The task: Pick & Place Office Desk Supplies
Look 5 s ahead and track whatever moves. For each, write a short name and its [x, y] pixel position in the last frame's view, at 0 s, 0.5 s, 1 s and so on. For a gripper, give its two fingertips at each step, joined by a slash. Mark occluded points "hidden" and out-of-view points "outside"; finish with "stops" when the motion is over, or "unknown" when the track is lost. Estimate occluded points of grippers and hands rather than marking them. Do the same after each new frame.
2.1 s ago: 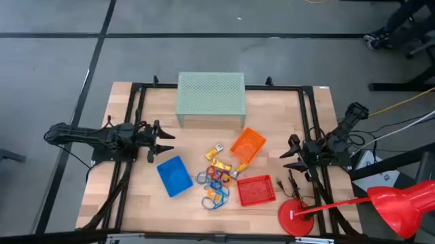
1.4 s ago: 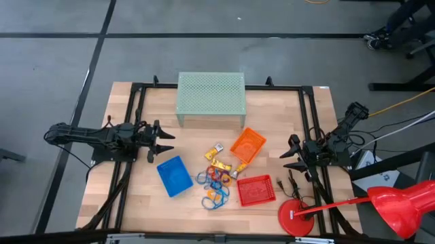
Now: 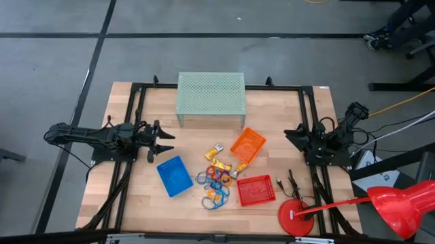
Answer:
robot's left gripper: [175, 138]/[174, 147] [173, 123]/[175, 131] [166, 111]/[167, 116] [165, 110]/[163, 112] [168, 114]/[165, 116] [172, 122]/[168, 122] [170, 115]/[166, 117] [200, 141]/[200, 150] [216, 164]/[216, 174] [216, 186]/[217, 196] [206, 198]/[211, 207]
robot's right gripper: [286, 134]/[285, 130] [288, 124]/[286, 124] [292, 110]/[290, 110] [291, 104]/[291, 101] [291, 104]/[291, 101] [291, 104]/[291, 101] [291, 103]/[292, 101] [291, 103]/[291, 101] [287, 115]/[285, 110] [284, 121]/[282, 116] [282, 122]/[281, 117]

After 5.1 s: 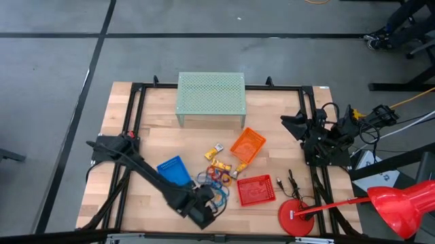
robot's left gripper: [206, 198]/[211, 207] [205, 195]/[210, 203] [203, 193]/[206, 198] [206, 195]/[207, 196] [210, 193]/[210, 193] [184, 178]/[184, 178] [183, 178]/[183, 178] [184, 180]/[184, 180] [186, 180]/[186, 180] [182, 178]/[182, 178] [178, 173]/[178, 173]

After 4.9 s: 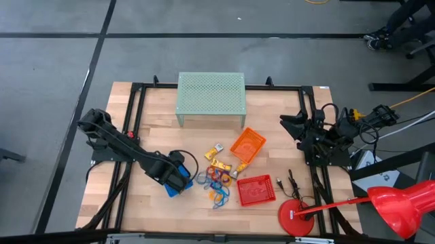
robot's left gripper: [176, 170]/[176, 170] [178, 171]/[181, 174] [196, 164]/[202, 169] [208, 159]/[211, 165] [207, 162]/[207, 169] [206, 165]/[208, 171] [204, 169]/[205, 171] [214, 162]/[214, 162] [190, 166]/[190, 166] [179, 174]/[180, 175] [181, 170]/[186, 175]

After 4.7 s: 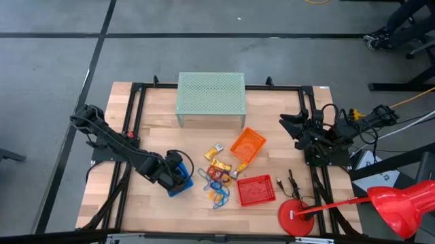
blue hair tie: [203, 174] [203, 174] [203, 174] hidden hidden hidden hidden hidden hidden hidden [174, 178]
robot's left gripper: [177, 174]/[180, 177] [198, 164]/[203, 169] [202, 159]/[203, 165] [204, 169]/[202, 175] [202, 171]/[200, 177] [201, 172]/[201, 173] [200, 167]/[200, 167] [180, 167]/[180, 167] [170, 183]/[170, 183] [169, 179]/[171, 185] [196, 168]/[198, 176]

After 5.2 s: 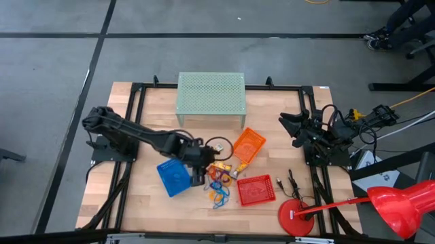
grey hair tie: [207, 181] [207, 181] [207, 181] [207, 181] [207, 180] hidden hidden hidden hidden [175, 180] [175, 180]
robot's left gripper: [209, 165]/[209, 173] [210, 174]/[208, 181] [208, 178]/[205, 184] [207, 178]/[205, 183] [201, 181]/[201, 181] [208, 167]/[208, 167] [179, 171]/[179, 171] [177, 184]/[177, 184] [176, 180]/[178, 183] [197, 164]/[201, 170] [229, 167]/[230, 171]

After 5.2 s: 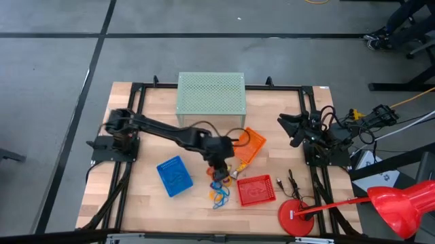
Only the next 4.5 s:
robot's left gripper: [228, 171]/[228, 176] [222, 167]/[220, 173] [223, 173]/[221, 178] [221, 176]/[219, 180] [218, 177]/[217, 179] [219, 175]/[219, 175] [226, 166]/[226, 166] [217, 177]/[217, 177] stops

